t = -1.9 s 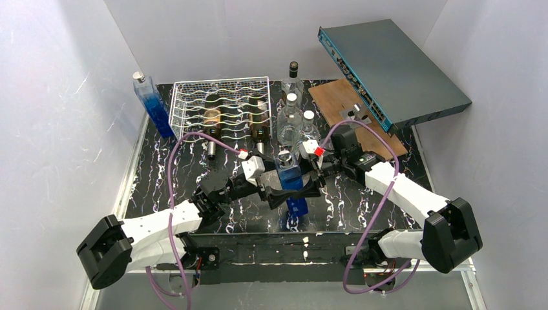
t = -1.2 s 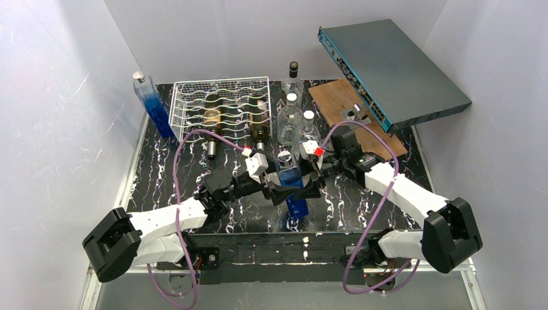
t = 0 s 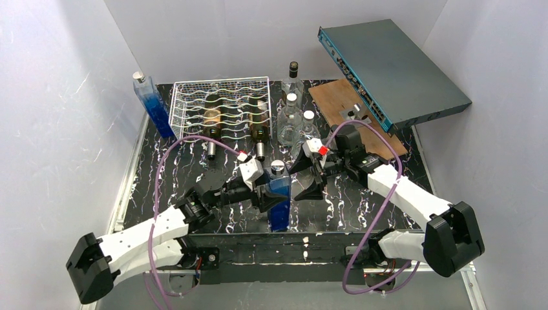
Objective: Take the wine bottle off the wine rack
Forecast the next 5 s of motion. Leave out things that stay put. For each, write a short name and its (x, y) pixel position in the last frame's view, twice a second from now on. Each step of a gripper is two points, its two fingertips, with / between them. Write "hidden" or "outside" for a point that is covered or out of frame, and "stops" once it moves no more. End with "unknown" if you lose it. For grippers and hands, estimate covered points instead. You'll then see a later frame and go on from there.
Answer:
blue square glass bottle: (278, 199) (250, 189) (231, 181) hidden (165, 154) (164, 152) (160, 146) (156, 139) stops
left gripper: (289, 199)/(279, 177) (258, 192)/(249, 175) (226, 177)/(212, 165) (199, 155)/(176, 151) (180, 142)/(157, 143) (174, 137)/(151, 141) (170, 133)/(148, 137) (165, 127)/(144, 132) stops

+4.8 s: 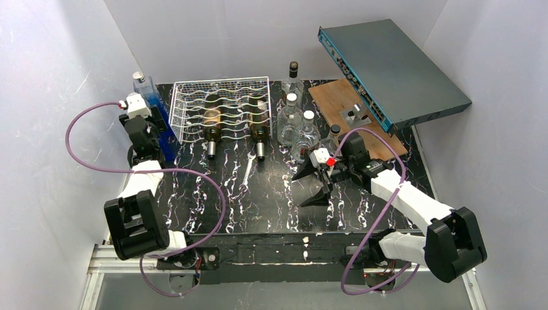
left gripper: (164, 126)/(142, 131) (163, 126)/(140, 132) (163, 125)/(138, 133) (169, 135)/(140, 142) (180, 150)/(153, 153) (190, 158)/(168, 154) (198, 161)/(181, 150) (212, 163)/(203, 149) (216, 161)/(211, 145) (217, 157)/(215, 142) (218, 153)/(215, 140)

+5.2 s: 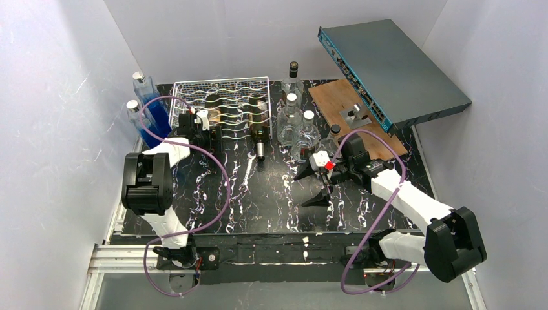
dark wine bottle with gold label: (212, 121) (212, 121) (212, 122) (212, 124) (212, 128) (211, 132) (212, 137) (212, 143) (213, 148) stops
left gripper: (218, 152)/(215, 140) (217, 150)/(212, 142) (216, 149)/(210, 144) (215, 151)/(208, 147) (213, 155)/(206, 151) (211, 159)/(204, 155) (210, 166)/(203, 161) (209, 173)/(202, 168) (208, 178)/(200, 172) (207, 183)/(200, 176) (207, 186)/(200, 178)

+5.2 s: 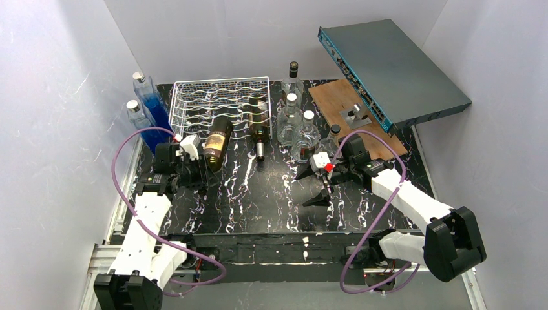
dark wine bottle with gold label: (216, 148) (225, 152) (237, 158) (252, 171) (262, 186) (267, 195) (270, 197) (274, 199) (278, 201) (282, 203) (288, 199)
left gripper: (207, 187)/(200, 178) (214, 189)/(207, 180) (223, 194)/(216, 185) (235, 204)/(228, 194) (247, 212)/(241, 202) (256, 216)/(251, 206) (260, 216)/(256, 206) (265, 214)/(261, 203) (270, 212)/(265, 200) (273, 209)/(269, 196) (268, 198)/(261, 186)
right gripper: (302, 206)/(295, 179) (303, 207)/(297, 180) (305, 204)/(297, 177) (299, 201)/(290, 174) (286, 202)/(276, 176) (276, 204)/(266, 178) (276, 207)/(266, 182) (279, 209)/(269, 184) (282, 211)/(271, 187) (285, 213)/(274, 189) (291, 212)/(281, 187)

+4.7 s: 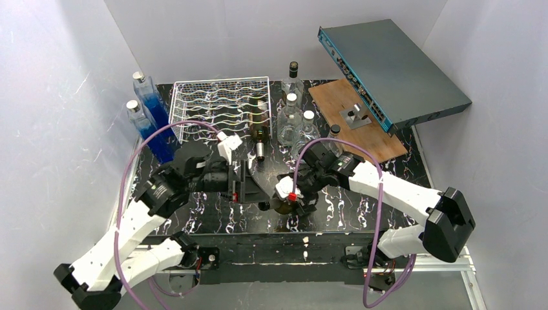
dark wine bottle with gold label: (285, 202) (292, 196) (296, 190) (298, 190) (299, 189) (299, 189) (299, 189) (295, 190) (277, 191) (249, 178) (220, 169)
left gripper: (270, 200)/(265, 190) (267, 195)/(258, 181) (268, 188)/(256, 171) (288, 186)/(275, 166) (300, 180)/(286, 161) (300, 175)/(289, 164) (297, 173)/(288, 165) (293, 176)/(284, 167) (279, 177)/(270, 168) (252, 166)/(242, 159) (230, 159)/(218, 153)
right gripper: (289, 213)/(277, 189) (293, 211)/(284, 186) (294, 208)/(289, 182) stops

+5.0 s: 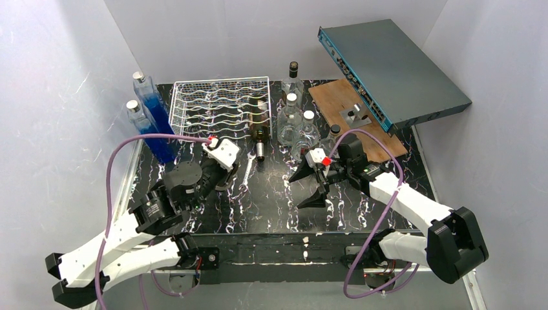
dark wine bottle with gold label: (223, 170) (200, 165) (192, 163) (189, 161) (186, 158) (185, 156) stops
left gripper: (233, 160)/(220, 154) (208, 146)/(194, 142) (198, 142)/(185, 139) (190, 135)/(176, 134) (183, 131)/(171, 132) (180, 129)/(167, 131) (177, 126)/(164, 130) (178, 125)/(160, 132) (179, 145)/(157, 144) (199, 167)/(182, 147) (228, 155)/(212, 140)

